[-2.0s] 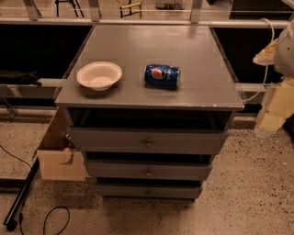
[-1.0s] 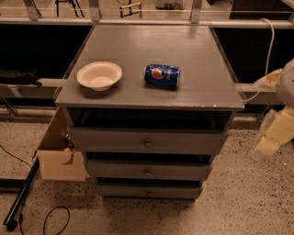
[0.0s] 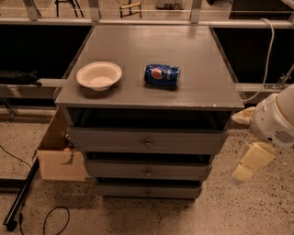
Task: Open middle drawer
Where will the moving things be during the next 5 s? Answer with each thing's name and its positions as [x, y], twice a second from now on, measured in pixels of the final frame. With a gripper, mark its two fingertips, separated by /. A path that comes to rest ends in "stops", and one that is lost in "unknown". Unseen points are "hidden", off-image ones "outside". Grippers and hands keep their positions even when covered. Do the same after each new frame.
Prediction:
robot gripper: [232, 117]/[236, 182] [229, 128]/[229, 192] [224, 153]/[220, 215] [220, 158]/[215, 218] [213, 153]/[209, 209] [210, 166]/[204, 222] [203, 178]/[195, 232] [201, 170]/[189, 219] [199, 170]/[187, 217] [196, 174]/[184, 220] [191, 177]/[180, 220]

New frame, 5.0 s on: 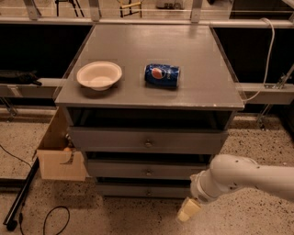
robot gripper: [191, 177]/[180, 220] [186, 172]/[175, 214] [183, 171]/[172, 211] [180, 169]/[171, 208] [178, 163]/[169, 201] [178, 160]/[169, 197] [178, 159]/[170, 196] [178, 159]/[170, 195] [178, 159]/[170, 195] [179, 160]/[172, 196] [179, 162]/[173, 193]

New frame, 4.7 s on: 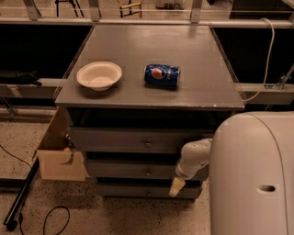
gray middle drawer: [149, 168] [149, 168] [149, 168] [148, 171] [148, 173] [147, 174] [147, 174] [148, 173] [148, 175] [148, 178] [147, 181]
robot gripper: [179, 160]/[172, 196] [179, 162]/[173, 191] [179, 164]/[174, 187] [179, 169]/[176, 180] [179, 171]/[176, 183] [179, 171]/[176, 184] [178, 171]/[174, 185] [178, 168]/[172, 189] [179, 170]/[173, 195] [181, 178]/[176, 198] [182, 185]/[178, 201]

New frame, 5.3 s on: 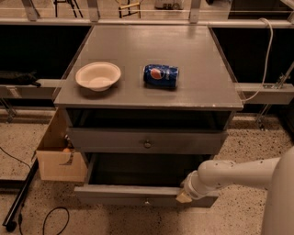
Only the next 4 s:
gray middle drawer: [147, 181] [147, 181] [147, 181] [147, 182] [147, 184] [146, 187] stops
robot gripper: [181, 185]/[177, 199] [181, 185]/[177, 199] [180, 184]/[175, 201] [182, 181]/[174, 208] [181, 190]/[176, 205] [180, 197]/[177, 212] [181, 200]/[177, 216] [181, 199]/[176, 217] [182, 198]/[175, 219]

